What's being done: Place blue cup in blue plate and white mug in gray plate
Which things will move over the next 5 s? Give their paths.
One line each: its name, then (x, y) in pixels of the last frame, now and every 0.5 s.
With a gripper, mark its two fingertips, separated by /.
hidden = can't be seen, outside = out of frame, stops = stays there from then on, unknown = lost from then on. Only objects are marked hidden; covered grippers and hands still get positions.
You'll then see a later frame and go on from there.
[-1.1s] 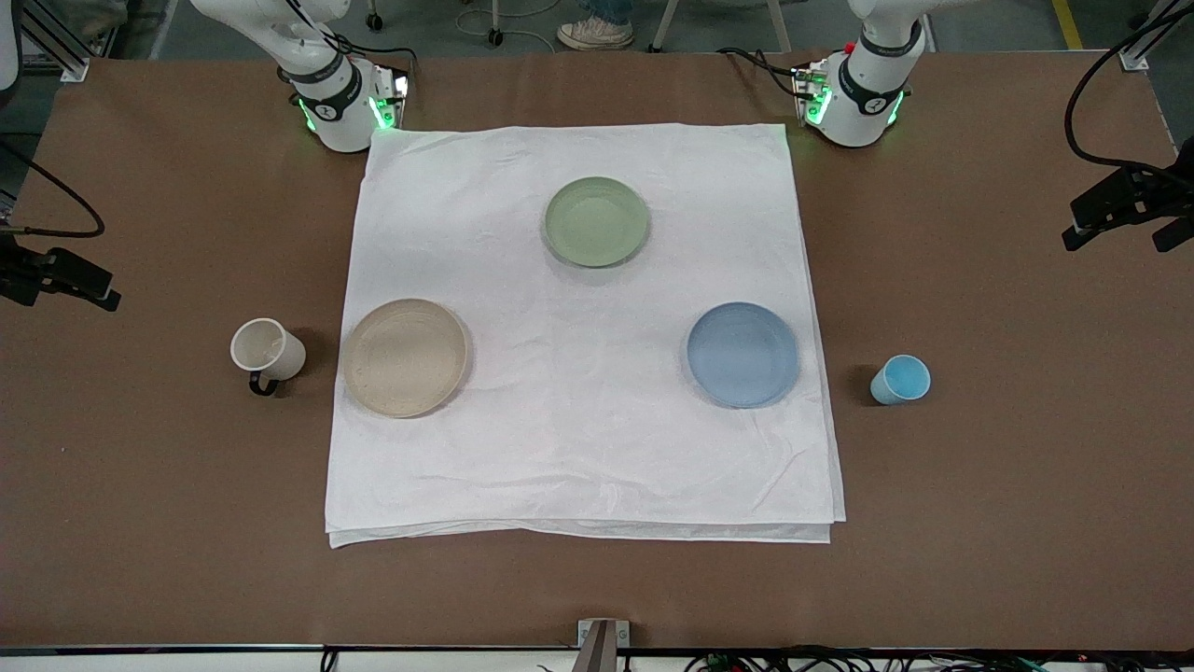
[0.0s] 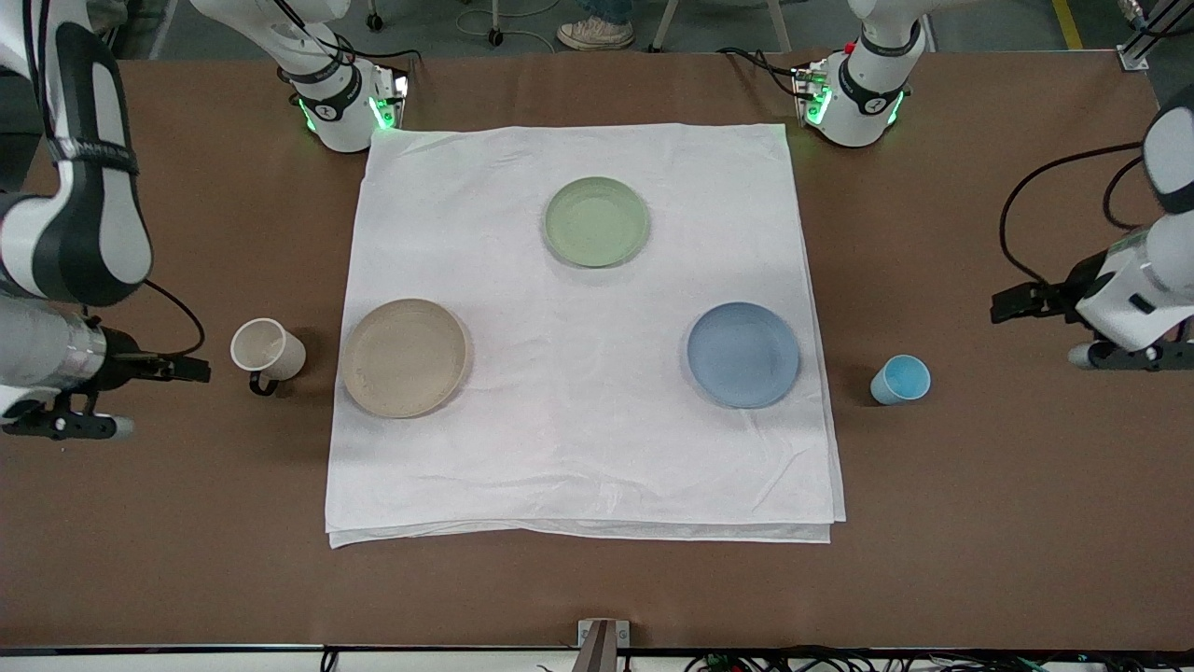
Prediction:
blue cup: (899, 381) (899, 381) (899, 381) (894, 378) (887, 374) (842, 364) (759, 350) (746, 347) stops
white mug with black handle: (269, 353) (269, 353) (269, 353) (269, 352) (269, 350) (270, 347) (294, 341) (363, 337) (380, 341) (390, 344) (397, 347)
robot's left gripper: (995, 316)/(1063, 316) (923, 366)/(977, 364) (905, 382)/(954, 379) (908, 378)/(930, 377) (918, 380)/(920, 380) (854, 358)/(856, 357) (773, 345)/(775, 345) (763, 341)/(764, 341) (759, 346)/(779, 342) (858, 307)/(921, 300) (1000, 256)/(1079, 251)
robot's right gripper: (144, 372)/(205, 374) (218, 394)/(270, 396) (240, 392)/(285, 393) (245, 384)/(285, 385) (261, 380)/(276, 380) (267, 377)/(275, 377) (300, 374)/(309, 372) (381, 366)/(390, 364) (386, 375)/(395, 374) (399, 377)/(408, 375) (377, 377)/(416, 378)

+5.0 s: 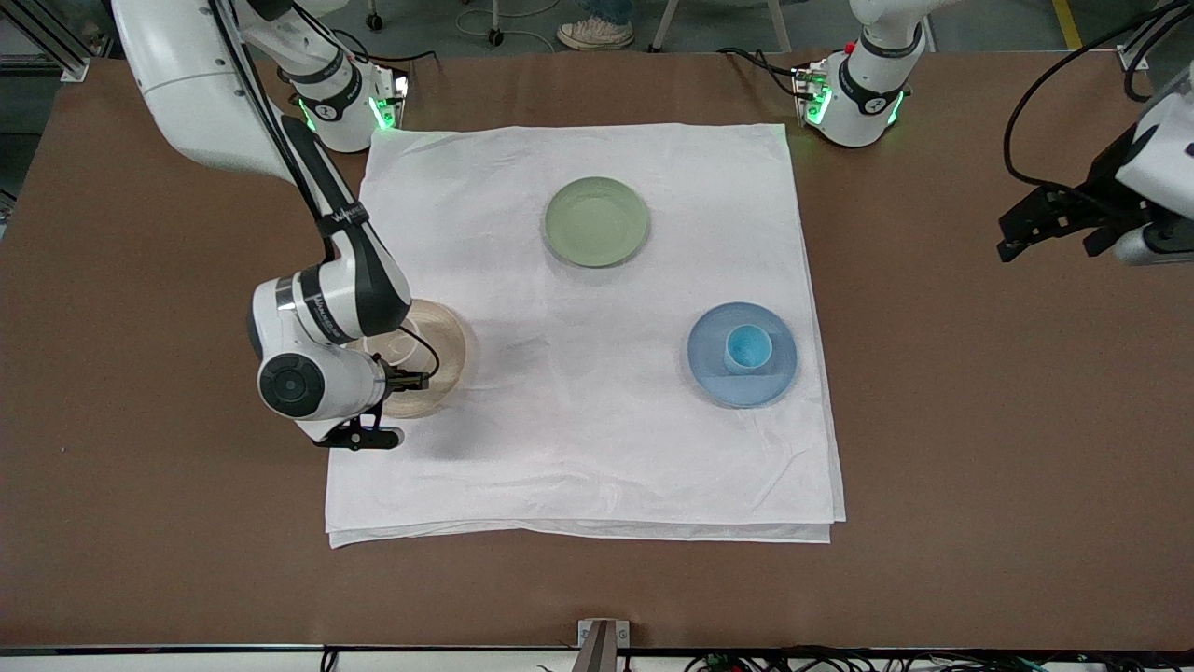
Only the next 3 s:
robot's left gripper: (1006, 255)/(1085, 250) (1027, 248)/(1109, 244) (1030, 251)/(1112, 246) stops
robot's right gripper: (375, 377)/(416, 377) (249, 358)/(314, 365) (95, 348)/(163, 361) outside/(72, 322) (9, 299)/(90, 301) (21, 284)/(100, 284) (22, 285)/(102, 286)

